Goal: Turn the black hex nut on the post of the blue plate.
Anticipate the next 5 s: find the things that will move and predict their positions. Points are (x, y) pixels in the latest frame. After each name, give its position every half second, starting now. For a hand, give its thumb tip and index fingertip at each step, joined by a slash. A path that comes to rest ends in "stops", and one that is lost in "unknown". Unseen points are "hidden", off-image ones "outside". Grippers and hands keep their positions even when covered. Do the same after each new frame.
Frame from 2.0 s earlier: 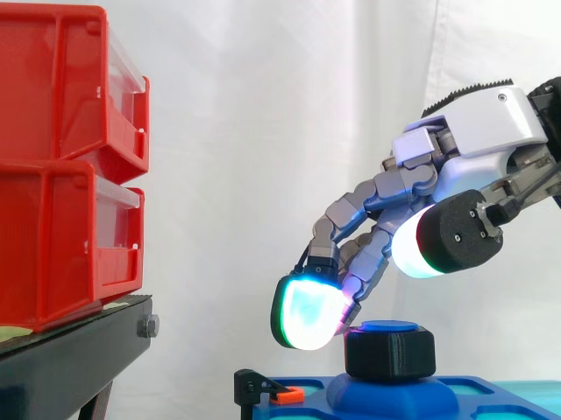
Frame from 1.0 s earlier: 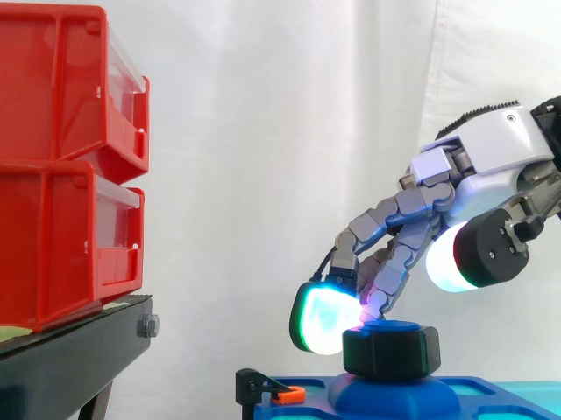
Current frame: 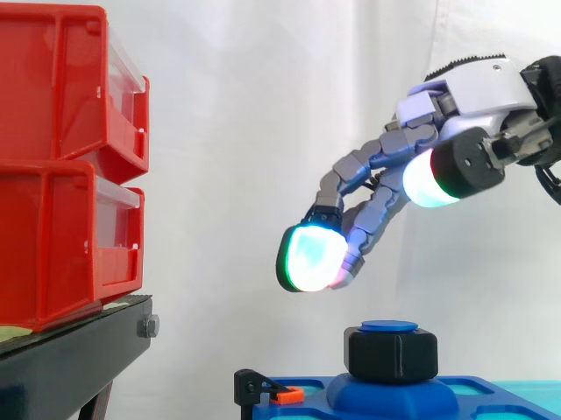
robot hand with glowing fingertips: (422, 197)/(314, 283) (426, 230)/(301, 286) (430, 264)/(288, 289) (433, 297)/(275, 292) (426, 314)/(273, 309) (426, 307)/(281, 329) (437, 303)/(302, 352) (447, 311)/(313, 359) (447, 309)/(317, 357) (453, 300)/(322, 348) (447, 285)/(310, 317)

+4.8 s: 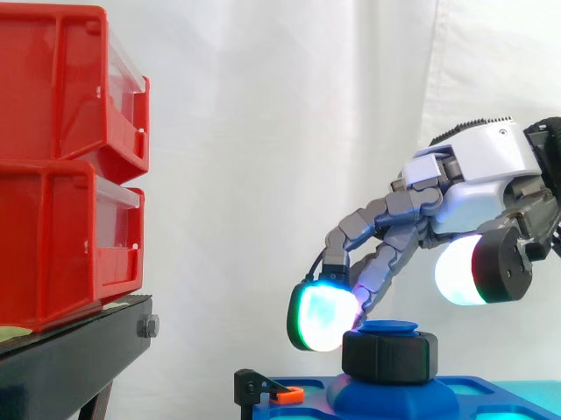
robot hand with glowing fingertips: (457, 294)/(326, 342) (433, 272)/(287, 280) (415, 312)/(268, 297) (424, 317)/(292, 331) (434, 325)/(311, 355) (440, 329)/(319, 359) (441, 325)/(321, 356) (441, 327)/(319, 350) (440, 324)/(316, 343) (431, 300)/(303, 331) (432, 300)/(302, 335)

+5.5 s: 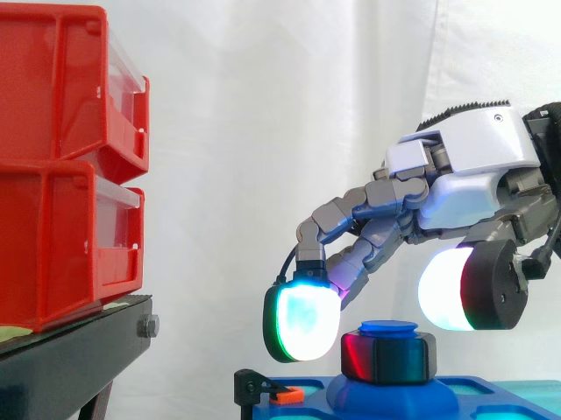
robot hand with glowing fingertips: (440, 317)/(309, 351) (441, 314)/(314, 353) (444, 313)/(319, 351) (443, 318)/(312, 340) (443, 323)/(306, 330) (442, 336)/(302, 331) (441, 360)/(303, 350) (440, 384)/(303, 368) (444, 408)/(306, 386) (434, 400)/(305, 385) (423, 395)/(306, 382)

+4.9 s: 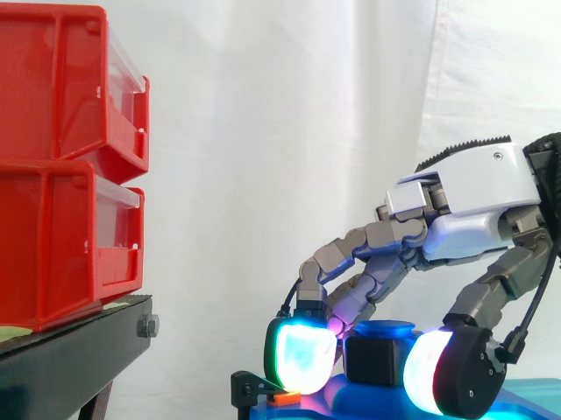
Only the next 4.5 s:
robot hand with glowing fingertips: (424, 398)/(305, 383) (418, 384)/(312, 375) (425, 396)/(313, 376) (426, 396)/(314, 377) (427, 397)/(314, 377) (429, 398)/(314, 377) (423, 284)/(289, 296) (502, 169)/(363, 229) (551, 148)/(474, 210) (559, 155)/(492, 206)

